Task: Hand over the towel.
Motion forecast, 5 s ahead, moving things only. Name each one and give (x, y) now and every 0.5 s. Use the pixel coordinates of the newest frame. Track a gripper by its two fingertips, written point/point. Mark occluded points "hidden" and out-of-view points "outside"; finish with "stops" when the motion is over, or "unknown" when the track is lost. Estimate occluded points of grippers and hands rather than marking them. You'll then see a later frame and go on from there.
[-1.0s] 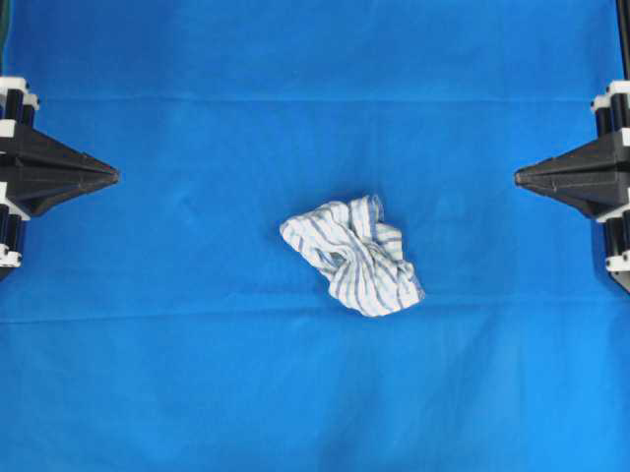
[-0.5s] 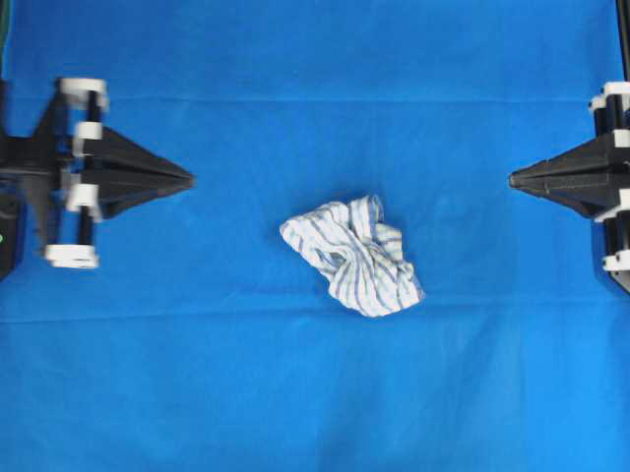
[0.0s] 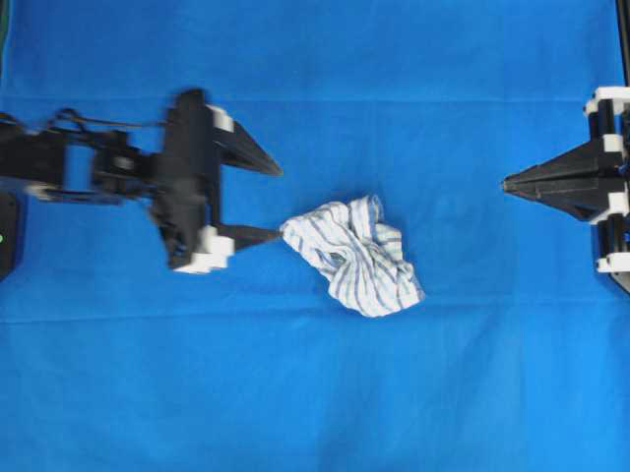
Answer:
blue-striped white towel: (356, 256) (356, 256) (358, 256) (355, 245) (338, 227) (317, 223) (297, 221) (278, 224) (260, 223) stops
robot's left gripper: (289, 167)/(289, 241) (331, 205)/(333, 269) (334, 214)/(336, 266) (344, 219)/(344, 227) (302, 184)/(301, 195) (277, 171)/(276, 183) (279, 173)/(279, 185) (281, 175)/(281, 186) (282, 175)/(281, 186) (282, 174)/(282, 185) (278, 134)/(275, 220)
robot's right gripper: (498, 209)/(496, 187) (486, 215)/(484, 193) (485, 216)/(483, 194) (485, 216)/(483, 194) (485, 215)/(483, 194) (484, 214)/(482, 192) (424, 239)/(418, 166) (300, 278)/(296, 193) (253, 284)/(250, 199) (255, 257)/(254, 229) (257, 257)/(256, 230)

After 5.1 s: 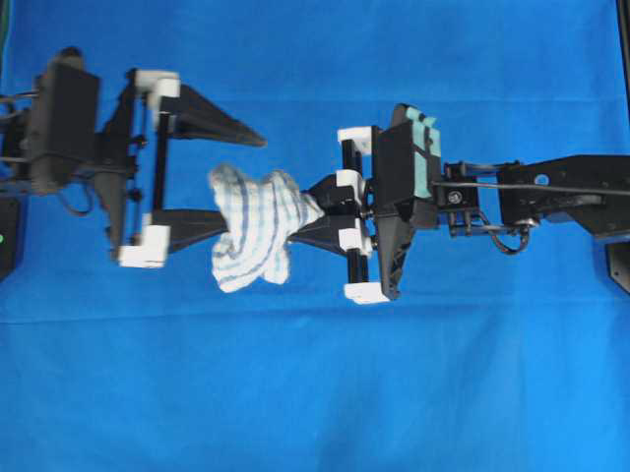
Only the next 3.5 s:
blue-striped white towel: (259, 226) (321, 218) (328, 224) (314, 227) (300, 231) (286, 234) stops
robot's left gripper: (264, 129)/(260, 224) (167, 115)/(158, 213) (167, 119)/(159, 216) stops
robot's right gripper: (261, 257)/(260, 229) (324, 251)/(322, 224) (335, 253)/(333, 228) (306, 258)/(306, 237) (309, 261)/(309, 241) (306, 280)/(310, 222) (313, 252)/(315, 176) (366, 236)/(362, 148)

